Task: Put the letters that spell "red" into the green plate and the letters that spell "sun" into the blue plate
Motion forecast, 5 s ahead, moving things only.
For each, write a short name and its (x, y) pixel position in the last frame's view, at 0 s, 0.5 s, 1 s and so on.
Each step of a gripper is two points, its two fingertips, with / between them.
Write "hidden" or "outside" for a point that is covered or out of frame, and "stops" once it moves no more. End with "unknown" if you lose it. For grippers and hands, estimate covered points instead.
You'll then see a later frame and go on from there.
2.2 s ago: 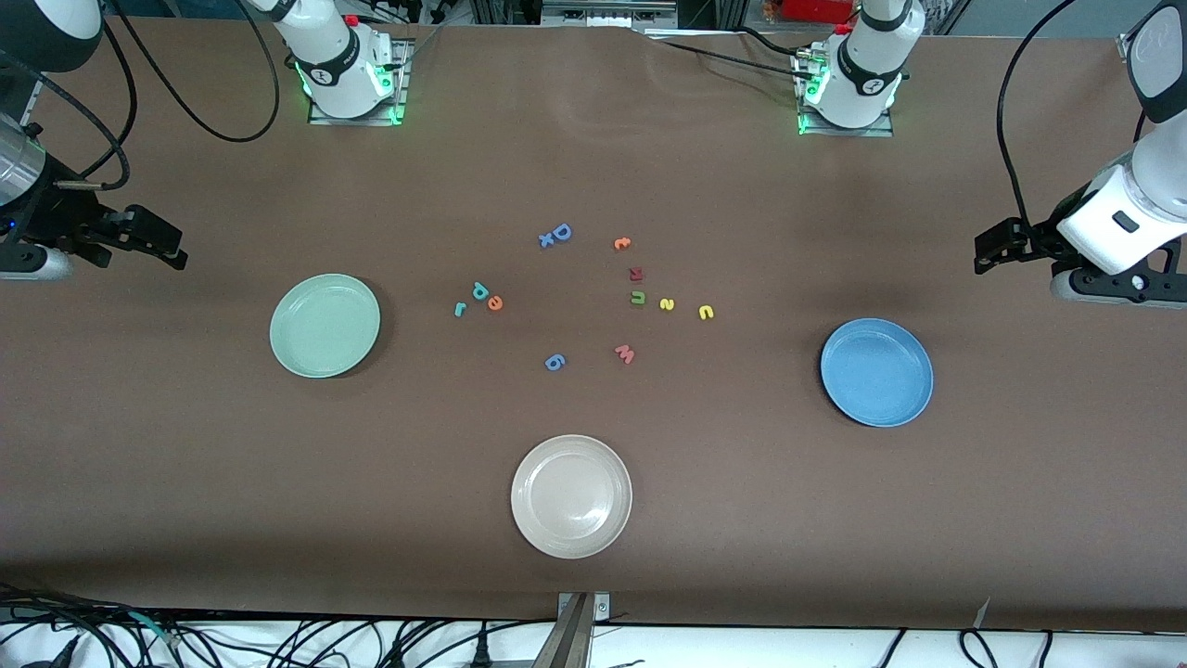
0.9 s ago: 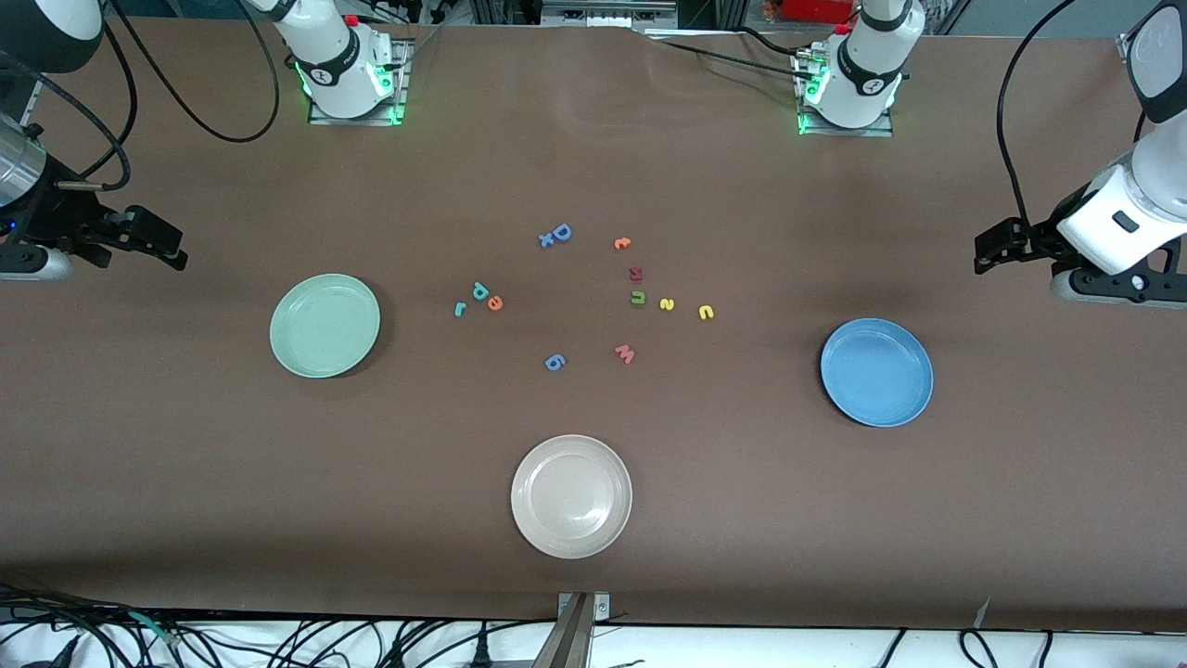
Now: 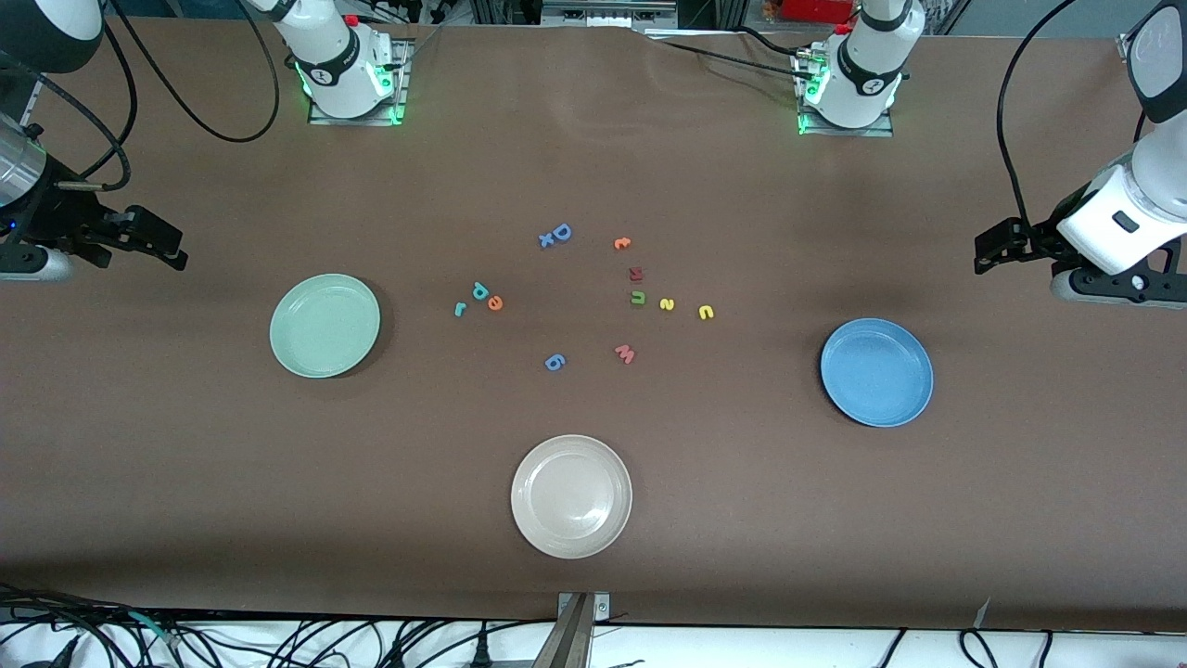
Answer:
robot's left gripper: (979, 266)/(1053, 272) (979, 266)/(1053, 272) (979, 266)/(1053, 272) (979, 266)/(1053, 272) (979, 266)/(1053, 272) (979, 266)/(1053, 272) (979, 266)/(1053, 272) (979, 266)/(1053, 272) (979, 266)/(1053, 272) (935, 294)/(1001, 300) (803, 318)/(858, 326)
robot's right gripper: (112, 262)/(181, 264) (112, 262)/(181, 264) (113, 263)/(182, 265) (113, 263)/(183, 265) (120, 267)/(192, 267) (124, 270)/(195, 271) (132, 275)/(202, 276) (133, 276)/(203, 277) (150, 279)/(219, 278) (237, 278)/(302, 279) (339, 282)/(392, 291)

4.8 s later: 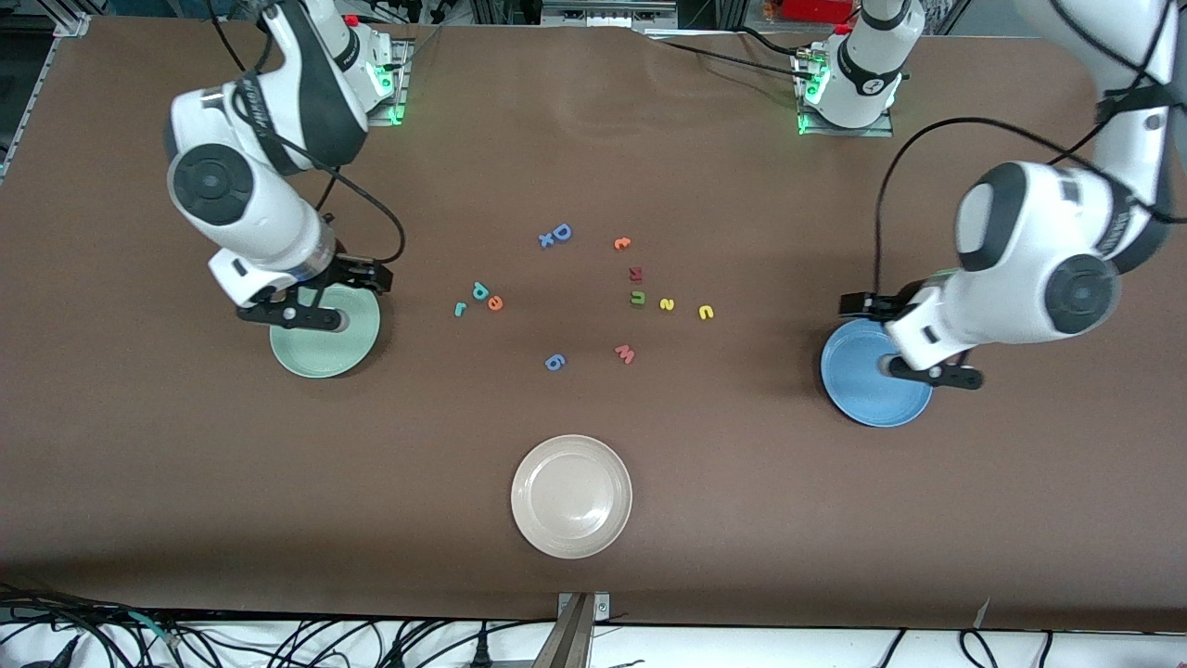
teal letter r: (460, 308) (460, 308) (460, 308) (460, 308) (460, 308) (460, 308) hidden hidden hidden (347, 321) (347, 321)
robot's left gripper: (845, 309)/(901, 318) (719, 321)/(772, 320) (686, 308)/(733, 306) (686, 299)/(731, 296) (689, 302)/(730, 300) (692, 304)/(724, 304) (693, 307)/(720, 307) (700, 309)/(715, 309) (704, 309)/(717, 309) (772, 340)/(787, 340) (856, 358)/(871, 361)
robot's right gripper: (319, 282)/(377, 290) (388, 286)/(434, 298) (424, 293)/(462, 307) (441, 293)/(473, 306) (441, 299)/(468, 312) (453, 306)/(460, 310) (431, 314)/(439, 318) (346, 321)/(354, 324) (326, 315)/(362, 325) (395, 294)/(436, 313) (458, 295)/(486, 311)

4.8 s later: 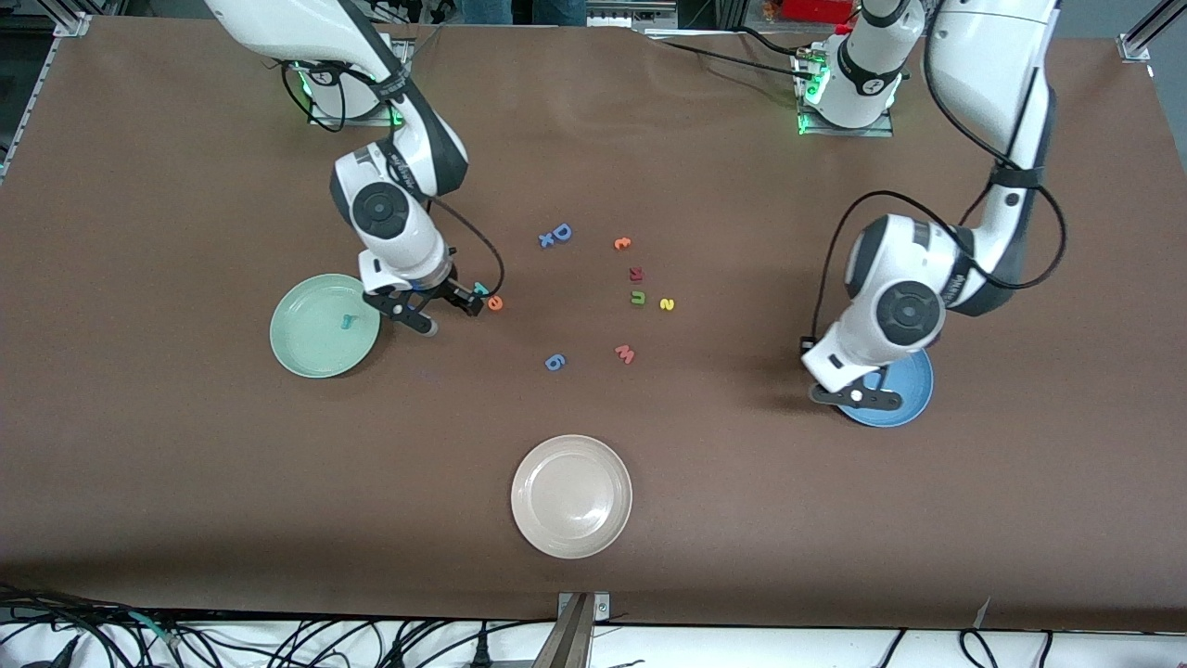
robot's left gripper: (824, 354)/(839, 355) (865, 358)/(889, 364) (794, 350)/(843, 363) (696, 322)/(744, 329) (653, 293)/(700, 296) (653, 298)/(699, 300) (657, 301)/(693, 302) (665, 302)/(679, 302) (683, 317)/(697, 316) (764, 349)/(780, 350) (850, 365)/(866, 369)
robot's right gripper: (436, 293)/(469, 311) (472, 297)/(502, 310) (472, 305)/(506, 306) (472, 310)/(504, 305) (477, 310)/(503, 305) (487, 309)/(501, 306) (487, 310)/(500, 307) (434, 330)/(448, 326) (353, 328)/(368, 323) (297, 323)/(316, 318) (313, 315)/(363, 306)

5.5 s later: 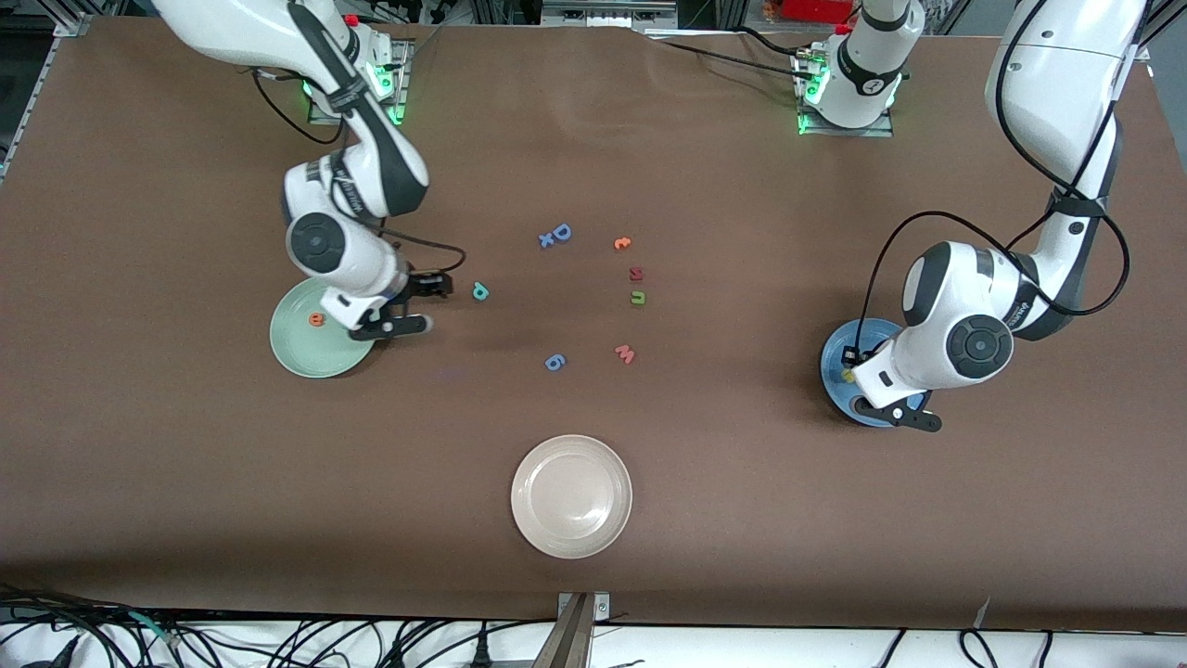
teal letter d: (480, 291) (480, 291) hidden hidden hidden hidden (360, 315) stops
robot's left gripper: (859, 363)/(878, 368) (817, 357)/(869, 367) (693, 321)/(744, 324) (645, 304)/(694, 304) (629, 301)/(676, 300) (622, 295)/(667, 294) (620, 296)/(662, 295) (631, 298)/(650, 297) (634, 299)/(648, 299) (682, 340)/(695, 337) (767, 369)/(782, 366)
robot's right gripper: (400, 299)/(441, 294) (469, 292)/(504, 284) (466, 296)/(495, 288) (472, 296)/(486, 292) (405, 310)/(420, 305) (335, 315)/(354, 309) (317, 316)/(366, 299) (263, 335)/(323, 330) (142, 320)/(206, 326) (121, 311)/(188, 316) (126, 293)/(194, 295)

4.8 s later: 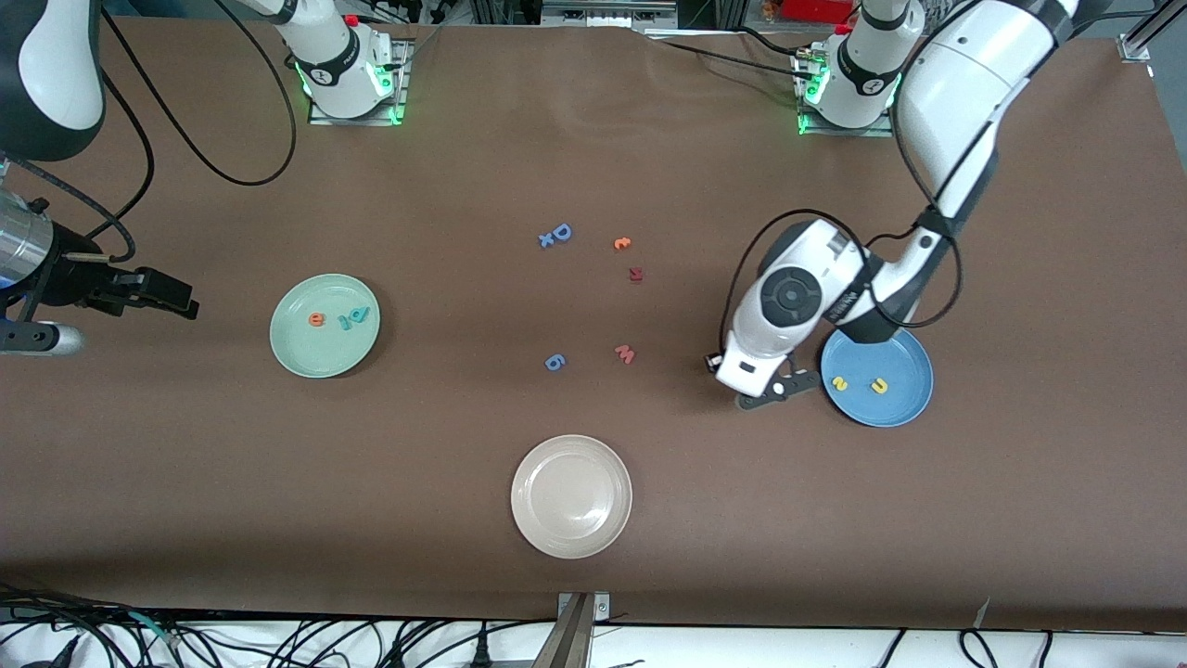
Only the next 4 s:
robot's left gripper: (726, 360)/(740, 356) (821, 378)/(837, 377) (871, 380)/(889, 383) (882, 380)/(933, 386) (944, 352)/(1005, 362) (1013, 325)/(1079, 330) (1022, 275)/(1097, 277) (1017, 253)/(1097, 255) (1007, 248)/(1086, 250)
robot's right gripper: (125, 309)/(192, 312) (102, 270)/(172, 271) (66, 245)/(138, 248) (89, 256)/(159, 259) stops

